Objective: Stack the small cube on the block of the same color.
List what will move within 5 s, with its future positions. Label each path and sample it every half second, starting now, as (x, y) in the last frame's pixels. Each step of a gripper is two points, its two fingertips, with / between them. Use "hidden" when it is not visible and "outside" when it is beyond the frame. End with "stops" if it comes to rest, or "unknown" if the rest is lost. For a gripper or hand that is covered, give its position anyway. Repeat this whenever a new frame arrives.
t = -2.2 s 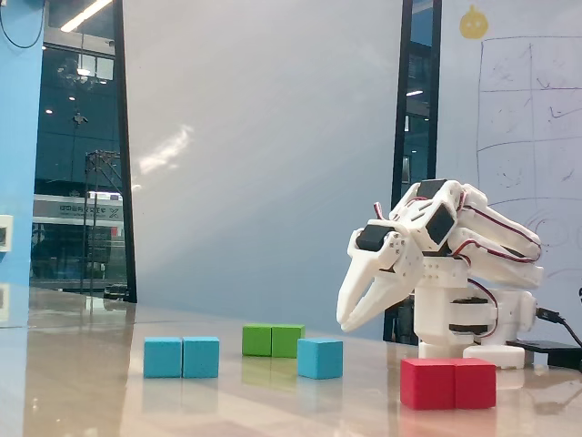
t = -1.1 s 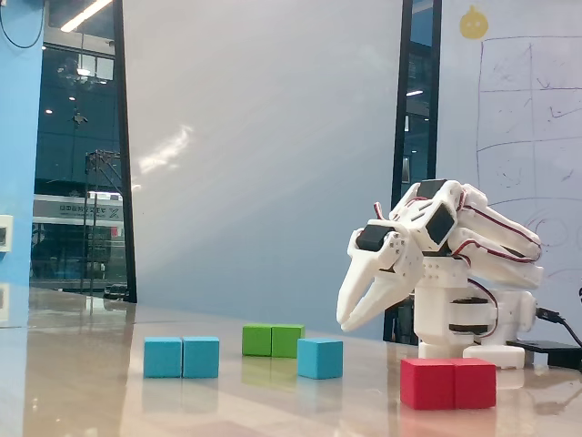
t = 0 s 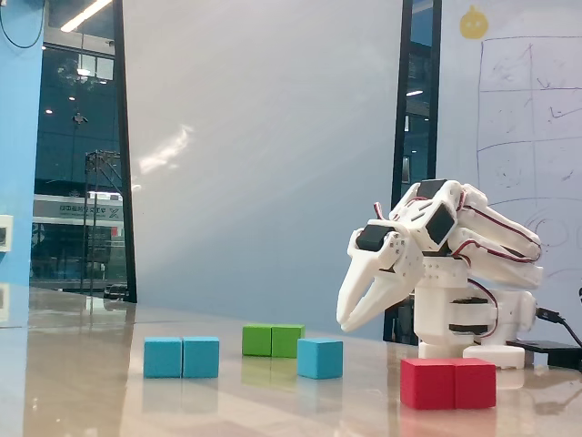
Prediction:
small blue cube: (320, 359) (320, 359) (320, 359) (320, 359) (320, 359) (320, 359) (320, 359) (318, 349) (315, 336) (312, 324) (280, 265)
gripper: (344, 327)/(344, 327) (338, 268)/(338, 268) (350, 295)/(350, 295) (347, 314)/(347, 314) (348, 323)/(342, 322) (348, 336)/(313, 334) (330, 354)/(292, 352) (331, 366)/(293, 367) (320, 366)/(296, 365) (322, 353)/(297, 351) (291, 268)/(266, 258)

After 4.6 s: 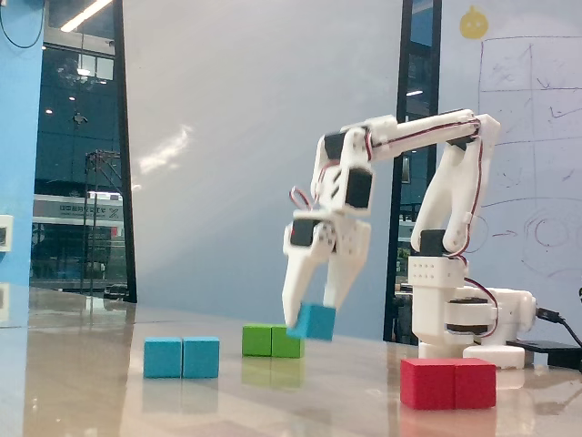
small blue cube: (312, 321) (272, 250) (212, 273) (207, 291) (201, 310) (198, 321) stops
gripper: (320, 337)/(295, 334) (279, 264)/(254, 255) (221, 286)/(192, 278) (210, 313)/(181, 308) (210, 329)/(181, 325) (209, 329)/(179, 325) (209, 326)/(145, 318) (199, 319)/(134, 310) (212, 287)/(174, 278) (291, 246)/(290, 246) (325, 268)/(325, 267)

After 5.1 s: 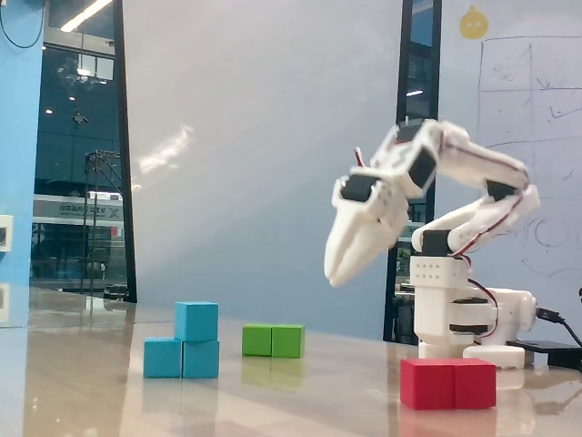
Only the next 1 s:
gripper: (332, 282)/(331, 281) (340, 307)/(339, 306) (347, 328)/(347, 327)

